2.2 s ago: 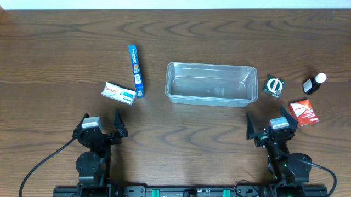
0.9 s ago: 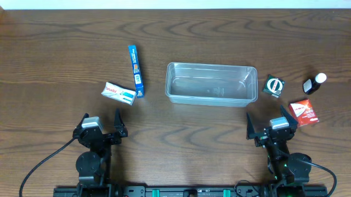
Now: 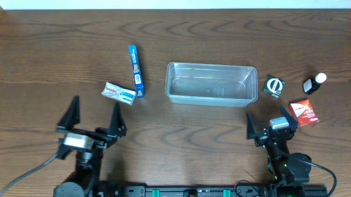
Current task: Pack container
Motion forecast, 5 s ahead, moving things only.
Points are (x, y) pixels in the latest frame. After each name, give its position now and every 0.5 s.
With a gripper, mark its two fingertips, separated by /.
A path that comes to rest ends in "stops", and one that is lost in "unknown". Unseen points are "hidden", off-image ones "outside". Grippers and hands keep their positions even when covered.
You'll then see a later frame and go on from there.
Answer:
blue Kool Fever box: (136, 71) (136, 71) (136, 71) (136, 71) (136, 71) (136, 71) (136, 71) (136, 71) (136, 71) (153, 65) (185, 65)
robot's left gripper: (78, 95)/(115, 101) (89, 40)/(125, 47) (116, 42)/(143, 43) (122, 48)/(146, 47) (123, 57)/(150, 57) (121, 63)/(146, 59) (125, 65)/(143, 61) (131, 68)/(141, 66) (132, 66)/(135, 66) (135, 43)/(138, 43) (191, 62)/(192, 65)

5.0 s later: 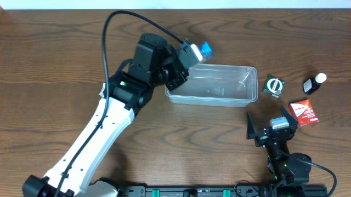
blue Kool Fever box: (185, 65) (193, 76) (196, 76) (194, 76) (194, 76) (194, 78) (195, 80) (195, 84) (196, 87) stops
robot's left gripper: (191, 62)/(192, 65) (199, 78)/(199, 81) (202, 75)/(202, 78) (199, 77)/(199, 81) (199, 73)/(199, 78) (199, 72)/(199, 79) (197, 71)/(198, 82) (193, 74)/(194, 85) (192, 78)/(192, 79) (133, 67)/(134, 67) (103, 92)/(118, 75)

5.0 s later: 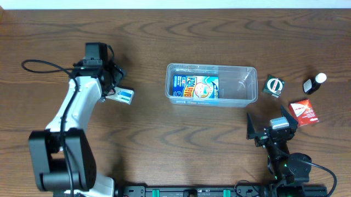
white Panadol box: (116, 94) (117, 94) (117, 94) (117, 95) (116, 90) (115, 84) (142, 48) (193, 65) (194, 78) (194, 83) (193, 85)
robot's left gripper: (103, 92)/(118, 75) (107, 101)/(120, 83) (112, 108)/(124, 91) (114, 105)/(125, 93) (114, 99)/(124, 92) (113, 85)/(124, 81) (144, 53)/(156, 55) (186, 66)/(194, 76) (188, 75)/(192, 86) (189, 78)/(192, 90) (189, 71)/(192, 89)

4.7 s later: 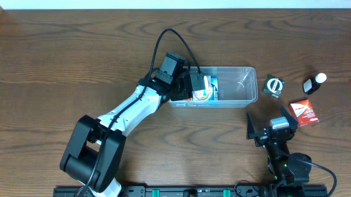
robot's left gripper: (190, 76)/(192, 91) (189, 67)/(192, 84) (190, 61)/(191, 62) (181, 78)/(182, 78) (183, 68)/(188, 69) (191, 78)/(191, 78) (186, 89)/(187, 89) (187, 93)/(187, 93) stops

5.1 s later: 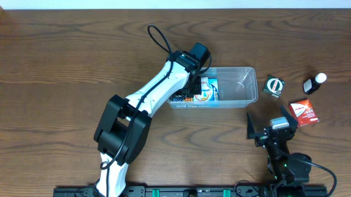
robot's left gripper: (186, 95)/(187, 95) (185, 93)/(186, 93) (183, 90)/(183, 90) (195, 95)/(196, 95) (196, 94)/(196, 94) (194, 93)/(195, 93) (195, 94)/(195, 94) (189, 88)/(189, 88) (203, 86)/(204, 86) (222, 80)/(223, 80) (217, 79)/(218, 79)

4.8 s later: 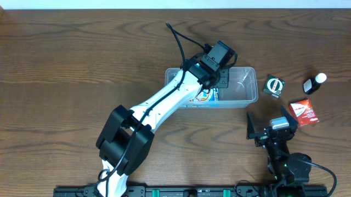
white Panadol box: hidden hidden (191, 83) (189, 82) (185, 83) stops
robot's left gripper: (218, 78)/(219, 78) (212, 77)/(213, 77) (210, 77)/(211, 77) (206, 79)/(207, 79) (199, 77)/(200, 77) (197, 67)/(198, 67) (82, 57)/(112, 48) (28, 73)/(56, 56) stops
robot's right gripper: (248, 113)/(279, 107) (248, 113)/(279, 107) (248, 113)/(279, 107) (248, 113)/(279, 107) (248, 113)/(279, 107) (248, 113)/(279, 107) (248, 113)/(279, 107) (248, 113)/(279, 107) (248, 111)/(280, 103) (272, 89)/(311, 81) (268, 68)/(298, 62)

